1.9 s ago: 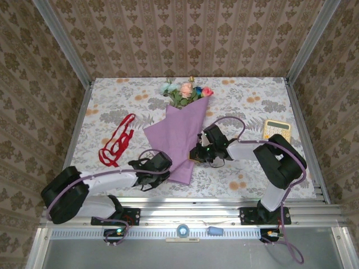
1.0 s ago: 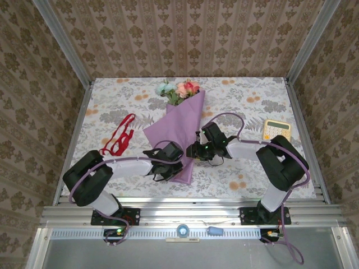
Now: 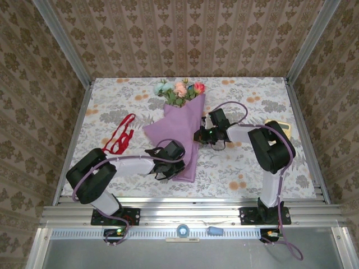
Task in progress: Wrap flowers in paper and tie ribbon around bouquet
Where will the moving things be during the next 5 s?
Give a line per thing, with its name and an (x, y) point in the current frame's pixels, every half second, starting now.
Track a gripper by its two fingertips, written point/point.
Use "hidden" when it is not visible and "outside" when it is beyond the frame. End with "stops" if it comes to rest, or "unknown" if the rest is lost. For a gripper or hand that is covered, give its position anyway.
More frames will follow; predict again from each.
robot's right gripper: (194, 139)/(194, 139) (195, 129)/(195, 129) (196, 120)/(196, 120) (198, 111)/(198, 111) (197, 105)/(199, 106) (198, 99)/(201, 101) (197, 99)/(203, 103) (193, 142)/(200, 147) (195, 157)/(195, 157) (194, 162)/(198, 164) (191, 169)/(196, 171)

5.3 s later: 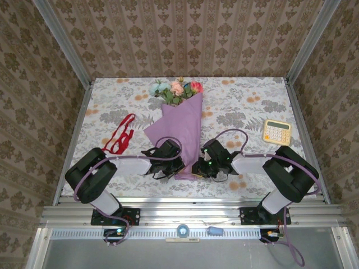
flower bouquet in purple paper: (178, 126) (181, 122) (184, 118) stops
red ribbon: (117, 141) (117, 141) (117, 141) (117, 141) (117, 141) (122, 142) (147, 143) (164, 144) (168, 144) (168, 143) (171, 140)
robot's left gripper: (182, 168)/(182, 168) (182, 168)/(182, 167) (161, 152)/(167, 147) (115, 175)/(121, 168) (113, 170)/(118, 164) (122, 162)/(122, 162) (169, 133)/(169, 132) (228, 120)/(230, 118) (210, 123)/(216, 116) (140, 138)/(146, 131) (138, 138)/(144, 131)
robot's right gripper: (192, 172)/(194, 173) (193, 175)/(193, 175) (190, 164)/(193, 165) (197, 165)/(206, 168) (199, 164)/(208, 166) (199, 163)/(207, 164) (210, 150)/(218, 152) (227, 147)/(234, 150) (224, 156)/(230, 161) (189, 137)/(195, 143) (188, 140)/(188, 140)

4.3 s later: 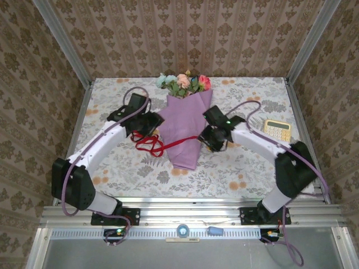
red ribbon: (167, 144) (169, 141) (172, 138) (181, 140) (191, 141) (201, 141) (203, 140) (194, 141) (191, 145) stops
robot's left gripper: (157, 129)/(163, 122) (137, 138)/(143, 131) (137, 140)/(143, 132) (146, 142)/(153, 134) (157, 143)/(165, 136) (159, 141)/(161, 139) (135, 137)/(135, 136) (113, 141)/(113, 141) (127, 148)/(133, 138) (166, 150)/(171, 140) (171, 150)/(172, 143)
robot's right gripper: (201, 141)/(207, 147) (186, 136)/(190, 142) (190, 122)/(190, 122) (229, 119)/(229, 120) (247, 127)/(247, 127) (258, 125)/(258, 125) (267, 120)/(267, 121) (277, 120)/(278, 120) (268, 122)/(275, 132) (265, 124)/(273, 133) (217, 127)/(225, 134)

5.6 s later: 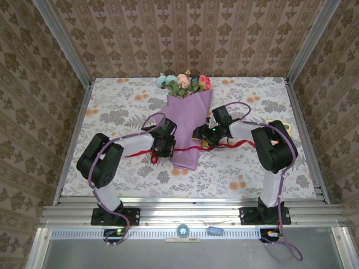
flower bouquet in purple paper: (185, 119) (184, 118) (184, 116) (185, 116) (189, 124) (190, 132) stops
red ribbon: (192, 147) (192, 148) (192, 157) (192, 164) (191, 157) (191, 147) (191, 146) (191, 147) (191, 147) (196, 145) (207, 142)
robot's left gripper: (172, 153)/(173, 147) (173, 150)/(173, 150) (174, 161)/(174, 161) (165, 168)/(165, 167) (162, 146)/(162, 146) (156, 139)/(156, 138) (137, 144)/(140, 134) (121, 157)/(125, 147) (121, 154)/(121, 154) (122, 141)/(123, 140) (185, 105)/(185, 105)
robot's right gripper: (193, 138)/(200, 143) (188, 141)/(191, 143) (190, 140)/(191, 140) (189, 135)/(190, 135) (194, 147)/(194, 147) (194, 156)/(195, 157) (196, 156)/(204, 160) (204, 150)/(212, 154) (194, 151)/(199, 153) (192, 153)/(197, 155) (190, 152)/(194, 154)

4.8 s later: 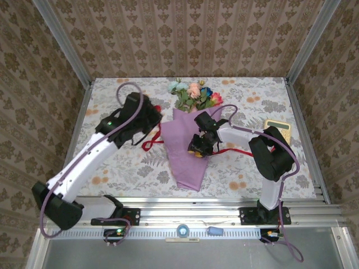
red ribbon: (203, 143) (211, 142) (214, 142) (214, 142) (214, 142) (214, 142) (217, 140) (219, 138) stops
robot's left gripper: (158, 116)/(159, 115) (210, 104)/(211, 104) (193, 108)/(202, 102) (174, 164)/(174, 163) (174, 165)/(175, 164) (174, 165)/(175, 165) (174, 166)/(174, 166) (172, 166)/(173, 165) (166, 155)/(171, 149) (172, 146)/(176, 138) (173, 146)/(176, 136)
robot's right gripper: (190, 152)/(195, 154) (191, 154)/(195, 156) (190, 153)/(194, 156) (188, 150)/(193, 153) (194, 138)/(200, 142) (196, 136)/(196, 136) (212, 121)/(212, 121) (217, 125)/(221, 129) (254, 124)/(259, 130) (262, 130)/(266, 138) (262, 132)/(265, 138)

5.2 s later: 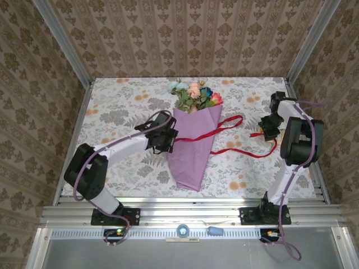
red ribbon: (222, 138) (220, 138) (214, 136) (212, 135) (210, 133) (206, 136) stops
robot's left gripper: (173, 146)/(176, 136) (172, 145)/(175, 136) (170, 144)/(173, 134) (179, 143)/(180, 136) (176, 137)/(176, 136) (175, 138)/(175, 137) (175, 138)/(176, 137) (177, 132)/(177, 132) (172, 133)/(179, 128) (177, 143)/(186, 144) (180, 148)/(185, 149)
robot's right gripper: (261, 132)/(264, 138) (259, 133)/(259, 133) (235, 128)/(235, 128) (215, 120)/(215, 120) (198, 113)/(198, 113) (182, 132)/(182, 132) (181, 140)/(189, 142) (193, 120)/(201, 123) (231, 125)/(238, 131) (230, 127)/(237, 133) (229, 127)/(235, 133)

